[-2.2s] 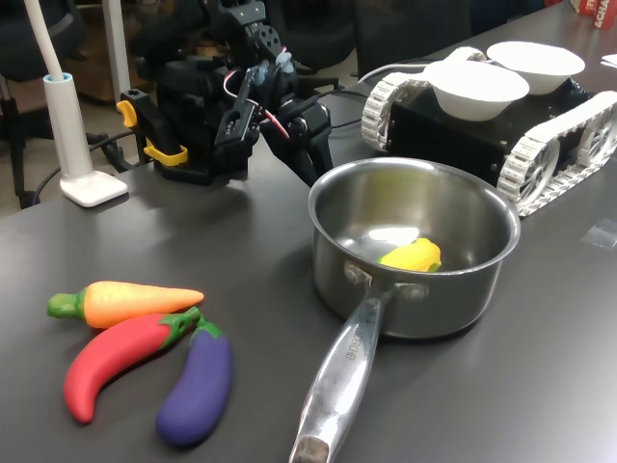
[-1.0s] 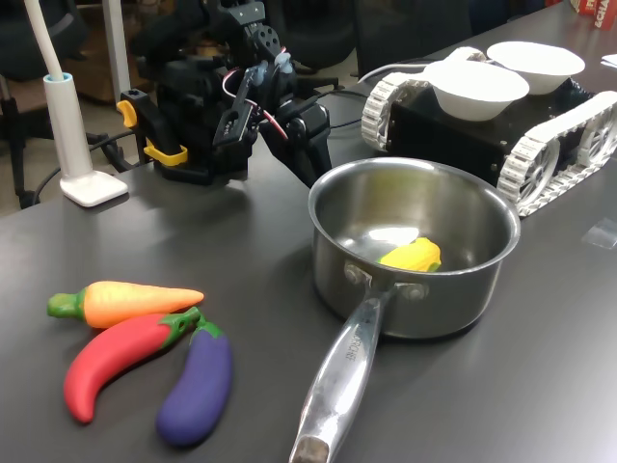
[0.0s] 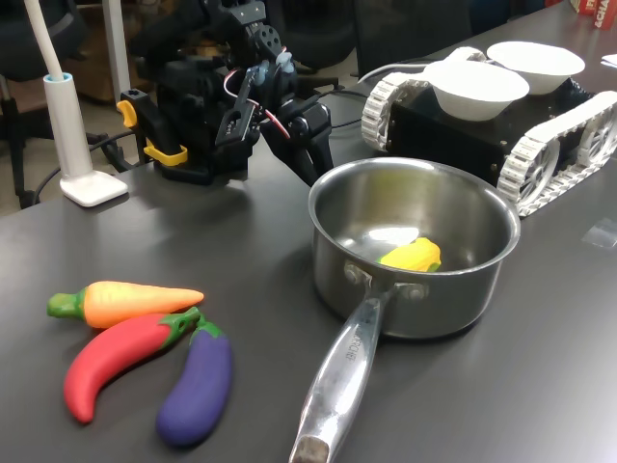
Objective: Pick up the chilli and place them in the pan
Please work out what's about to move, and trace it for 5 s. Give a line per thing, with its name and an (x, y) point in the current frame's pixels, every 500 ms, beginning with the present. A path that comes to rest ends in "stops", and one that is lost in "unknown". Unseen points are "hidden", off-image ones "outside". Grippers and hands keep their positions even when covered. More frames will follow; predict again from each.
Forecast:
robot's right gripper: (333, 185) (332, 185) (326, 169) (319, 154) (308, 125) (281, 115) (236, 112) (181, 108) (120, 127) (104, 172) (95, 203)

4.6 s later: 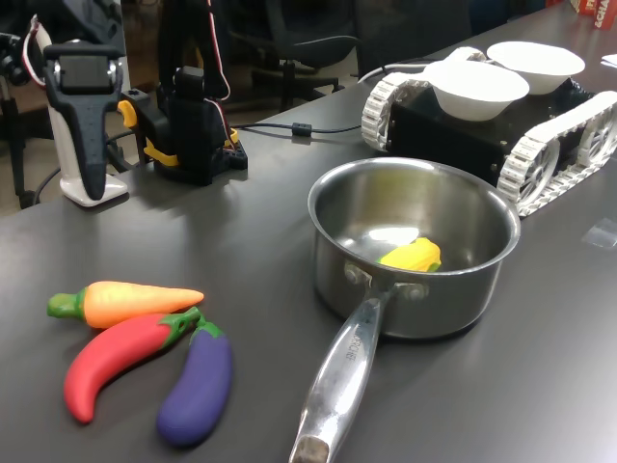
red chilli: (120, 351) (120, 351) (120, 351) (120, 351) (120, 353) (120, 355) (115, 349) (105, 321) (83, 248) (105, 136) (197, 42)
robot's right gripper: (99, 178) (92, 210) (84, 247) (129, 293) (130, 315) (113, 330) (98, 334) (103, 308) (85, 243) (101, 94) outside

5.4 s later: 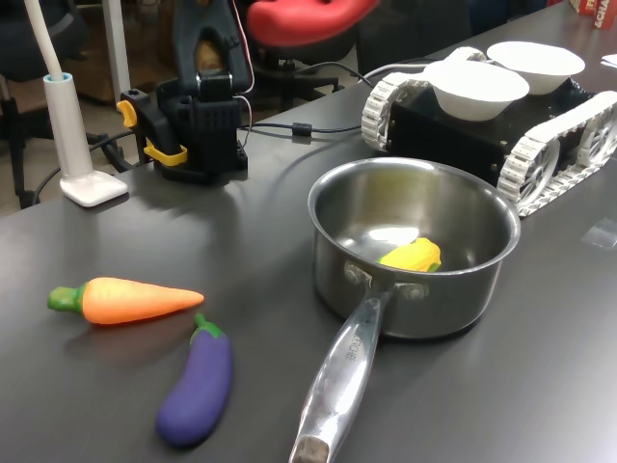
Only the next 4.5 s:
red chilli: (318, 12) (375, 50) (417, 93) (400, 157) (384, 222) (371, 272) stops
robot's right gripper: outside outside (422, 79) (410, 138) (420, 112) (418, 75) (387, 10) (359, 27) (346, 123) (337, 187)

